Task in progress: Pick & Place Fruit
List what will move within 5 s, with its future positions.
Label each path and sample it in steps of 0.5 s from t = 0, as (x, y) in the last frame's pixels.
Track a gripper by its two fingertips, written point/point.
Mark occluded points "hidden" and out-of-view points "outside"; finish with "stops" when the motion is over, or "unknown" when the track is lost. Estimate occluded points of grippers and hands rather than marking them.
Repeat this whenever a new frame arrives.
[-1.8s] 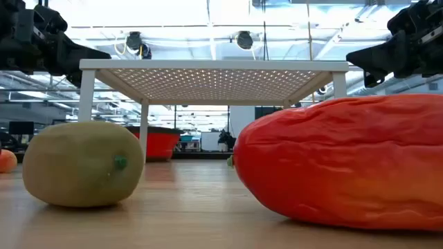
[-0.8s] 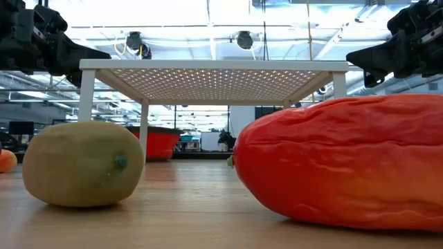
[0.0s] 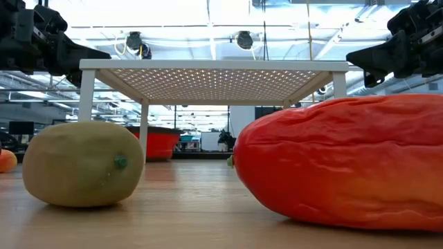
left gripper: (111, 57)/(108, 55) (111, 57)/(108, 55) (109, 41)/(106, 41) (107, 26)/(105, 27) outside outside (162, 32)/(160, 32) (154, 47)/(155, 46) (145, 60)/(148, 59) (131, 72)/(137, 72) (118, 96)/(132, 97)

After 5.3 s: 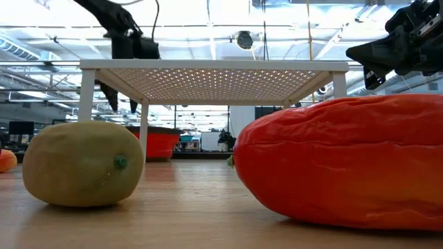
red colander with grey rim: (148, 143) (148, 143) (149, 143) (151, 142) (151, 137) (147, 112) (157, 66) (176, 17) (172, 8) (164, 10) (162, 18)
left gripper: (115, 112)/(134, 114) (111, 136)/(127, 136) (117, 141)/(130, 142) (124, 140)/(128, 140) (125, 133)/(129, 133) (122, 108)/(126, 108) (131, 67)/(134, 66) (148, 28)/(150, 26) (147, 19)/(150, 16) (142, 17)/(145, 15) (143, 25)/(146, 23)

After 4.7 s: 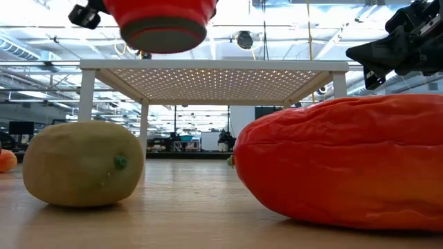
red colander with grey rim: (161, 10) (163, 23) (164, 31) stops
left gripper: (141, 17)/(143, 14) (144, 31)/(147, 29) (147, 40)/(150, 37) (147, 40)/(150, 38) (147, 41)/(150, 38) (146, 42)/(152, 38) (142, 43)/(154, 37) (136, 42)/(153, 35) (127, 36)/(145, 30) (119, 18)/(136, 14) (118, 11)/(133, 10)

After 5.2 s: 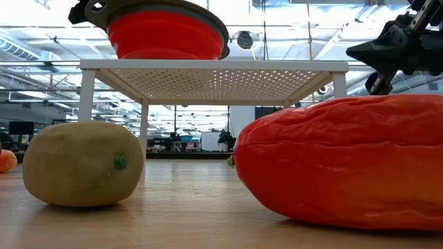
left gripper: (118, 8)/(132, 8) (115, 3)/(126, 6) (114, 10)/(118, 19) (107, 7)/(109, 14) (100, 4)/(99, 10) (93, 11)/(91, 14) (87, 19)/(83, 21) (83, 22)/(79, 23) (81, 20)/(78, 21) stops
right gripper: (345, 50)/(347, 53) (343, 48)/(345, 51) (322, 14)/(325, 16) outside outside outside outside outside outside outside outside

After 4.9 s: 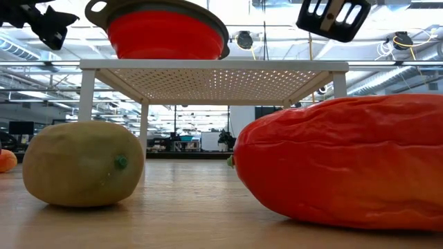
right gripper: outside outside outside (440, 33)/(426, 24) (405, 57)/(376, 28) (377, 68)/(346, 41) (371, 69)/(338, 46) (354, 81)/(333, 63) (333, 98)/(324, 84) (320, 116)/(316, 101) (348, 137)/(332, 124)

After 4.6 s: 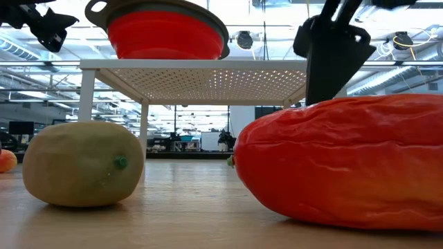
left gripper: (79, 19)/(75, 21) (79, 20)/(75, 21) (79, 20)/(75, 21) (79, 21)/(75, 21) (79, 21)/(75, 21) (79, 20)/(75, 21) (79, 18)/(75, 19) (78, 14)/(75, 15) (80, 0)/(77, 1) stops
right gripper: (317, 119)/(315, 104) (356, 141)/(336, 129) (394, 164)/(358, 153) (425, 182)/(375, 173) outside outside outside outside outside outside outside

